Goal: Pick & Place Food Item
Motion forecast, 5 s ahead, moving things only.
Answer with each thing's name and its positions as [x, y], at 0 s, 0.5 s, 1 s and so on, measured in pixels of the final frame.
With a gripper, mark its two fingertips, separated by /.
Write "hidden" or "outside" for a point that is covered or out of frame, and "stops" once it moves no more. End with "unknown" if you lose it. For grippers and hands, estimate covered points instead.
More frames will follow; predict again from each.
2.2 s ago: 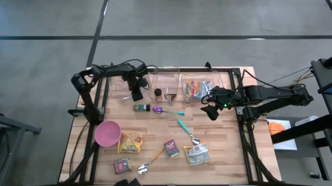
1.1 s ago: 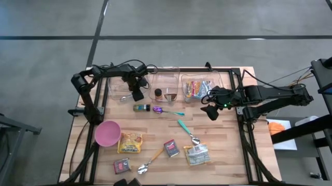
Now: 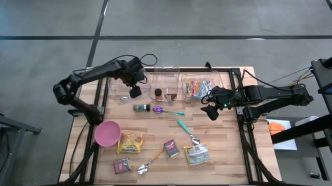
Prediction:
green spice jar with black cap: [142, 108] [142, 108] [142, 108] [142, 108] [142, 108] [142, 108] [142, 108] [142, 108] [142, 110] [153, 105] [164, 100]
robot's left gripper: [136, 83]/[139, 91] [145, 92]/[145, 101] [146, 100]/[145, 109] [139, 103]/[139, 111] [140, 103]/[140, 112] [141, 106]/[141, 111] [142, 105]/[141, 112] [142, 107]/[142, 112] [141, 109]/[140, 113] [148, 110]/[148, 114] [161, 103]/[161, 107]
robot's right gripper: [201, 109]/[207, 101] [201, 109]/[206, 101] [201, 109]/[206, 101] [201, 109]/[206, 101] [201, 109]/[206, 101] [201, 109]/[206, 101] [201, 109]/[206, 101] [201, 109]/[206, 101] [201, 109]/[206, 101] [196, 109]/[200, 100] [187, 104]/[190, 95]

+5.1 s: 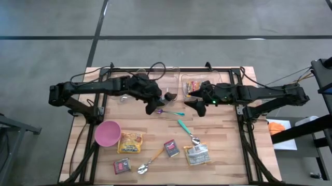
green spice jar with black cap: [166, 99] [168, 95] [171, 92] [173, 89] [172, 94] [169, 101] [168, 103] stops
robot's left gripper: [164, 101]/[165, 104] [171, 92]/[172, 96] [174, 89]/[174, 92] [174, 88]/[175, 92] [173, 94]/[173, 98] [168, 104]/[168, 108] [168, 104]/[167, 108] [168, 104]/[167, 108] [167, 104]/[167, 108] [168, 104]/[167, 108] [168, 101]/[167, 108]
robot's right gripper: [184, 102]/[188, 94] [174, 89]/[180, 80] [170, 85]/[177, 75] [170, 83]/[176, 75] [174, 93]/[176, 85] [177, 100]/[178, 91] [172, 104]/[173, 95] [170, 106]/[171, 97] [170, 104]/[171, 98] [171, 104]/[171, 98] [173, 105]/[174, 99]

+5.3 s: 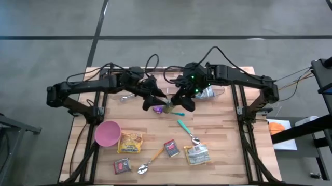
green spice jar with black cap: [170, 105] [174, 86] [174, 78] [173, 78] [172, 83] [172, 90] stops
robot's left gripper: [166, 96]/[165, 104] [157, 87]/[158, 94] [157, 87]/[158, 94] [156, 88]/[157, 95] [156, 88]/[157, 95] [156, 88]/[157, 95] [156, 88]/[157, 96] [155, 89]/[156, 96] [154, 90]/[156, 97] [158, 92]/[159, 100] [160, 94]/[161, 102]
robot's right gripper: [174, 104]/[175, 98] [176, 88]/[178, 83] [175, 75]/[178, 71] [175, 77]/[177, 73] [172, 81]/[174, 76] [172, 88]/[173, 83] [172, 91]/[174, 85] [172, 89]/[174, 80] [180, 92]/[183, 84] [187, 115]/[193, 107] [188, 130]/[194, 124]

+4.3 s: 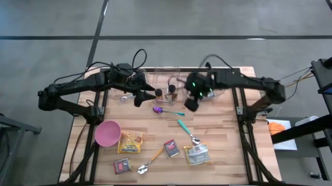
spoon with teal handle: [189, 132] [189, 132] [189, 132] [189, 132] [189, 132] [189, 132] [189, 132] [189, 130] [185, 123] [182, 117] [180, 112]
robot's left gripper: [155, 90]/[156, 98] [160, 94]/[161, 102] [160, 94]/[161, 102] [160, 97]/[160, 104] [160, 97]/[159, 105] [160, 98]/[159, 105] [160, 98]/[159, 105] [157, 100]/[157, 107] [158, 101]/[158, 107] [165, 102]/[168, 105] [169, 103]/[171, 105]
robot's right gripper: [185, 106]/[190, 97] [189, 126]/[195, 118] [187, 133]/[191, 129] [185, 135]/[189, 130] [186, 134]/[190, 129] [187, 133]/[190, 131] [188, 132]/[188, 131] [187, 132]/[187, 131] [182, 121]/[182, 120] [180, 114]/[181, 113] [179, 110]/[180, 109]

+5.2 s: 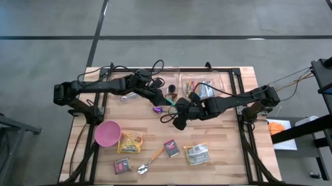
spoon with teal handle: [178, 110] [179, 109] [179, 109] [178, 108] [174, 98] [159, 83] [142, 75] [133, 79] [132, 83] stops
robot's left gripper: [169, 103]/[171, 105] [170, 102]/[171, 103] [170, 102]/[171, 103] [170, 102]/[171, 102] [167, 93]/[167, 93] [151, 75]/[152, 75] [129, 72]/[130, 72] [121, 78]/[122, 78] [126, 83]/[127, 83] [125, 89]/[126, 89] [127, 94]/[129, 94]
robot's right gripper: [177, 109]/[177, 108] [177, 109]/[177, 108] [176, 110]/[177, 108] [175, 112]/[178, 106] [178, 106]/[182, 101] [190, 92]/[194, 87] [199, 92]/[203, 86] stops

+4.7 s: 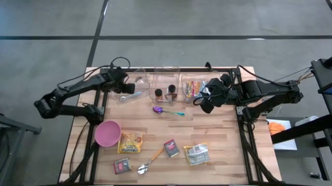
spoon with teal handle: [131, 85] [133, 86] [134, 87] [135, 88] [136, 87] [137, 87] [137, 88] stops
robot's left gripper: [126, 90]/[127, 90] [127, 94]/[129, 94] [125, 95]/[127, 96] [126, 94]/[128, 95] [127, 96]/[128, 97] [127, 96]/[128, 97] [127, 96]/[128, 97] [126, 95]/[130, 98] [126, 93]/[131, 97] [130, 84]/[135, 89] [139, 97]/[142, 105]

